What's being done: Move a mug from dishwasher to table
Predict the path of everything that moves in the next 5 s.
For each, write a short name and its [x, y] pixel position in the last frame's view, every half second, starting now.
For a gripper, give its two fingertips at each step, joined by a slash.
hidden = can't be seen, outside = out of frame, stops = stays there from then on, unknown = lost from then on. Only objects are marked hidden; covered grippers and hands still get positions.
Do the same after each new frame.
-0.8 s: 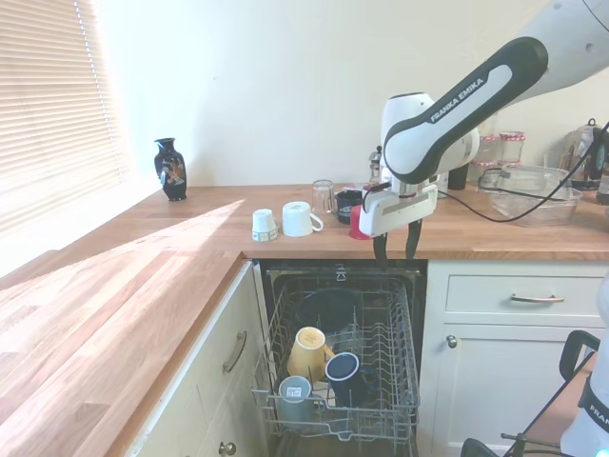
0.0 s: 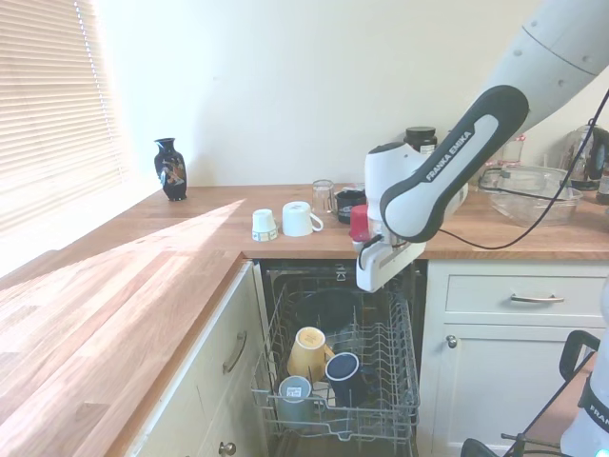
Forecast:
dark blue mug: [349, 381] [349, 381] [349, 381] [349, 381] [349, 381] [349, 381] [349, 381] [350, 382] [350, 382] [349, 371] [344, 340]
gripper: [406, 296]/[385, 314] [391, 328]/[375, 355] [384, 343]/[370, 370] [391, 364]/[379, 393] [386, 376]/[376, 406] [380, 377]/[369, 406] [375, 373]/[365, 396] [373, 379]/[369, 389] [370, 384]/[369, 386] [370, 374]/[369, 375] [361, 342]/[360, 344]

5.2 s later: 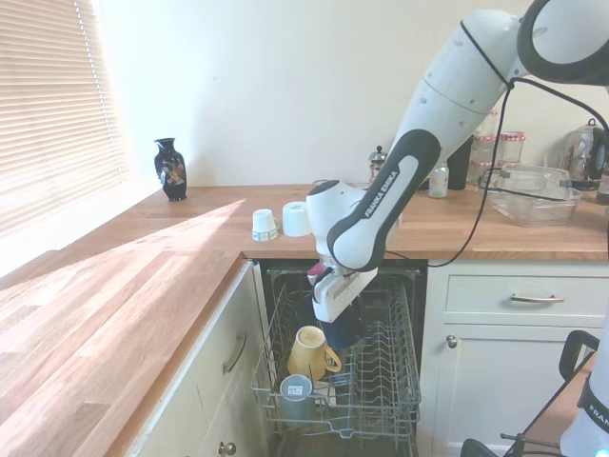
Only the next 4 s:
dark blue mug: [341, 325] [356, 276] [377, 250] [400, 240] [410, 234] [411, 230] [412, 226] stops
gripper: [358, 329]/[357, 330] [368, 281]/[367, 282] [392, 252]/[391, 252] [417, 247]/[415, 247] [424, 241]/[422, 242] stops

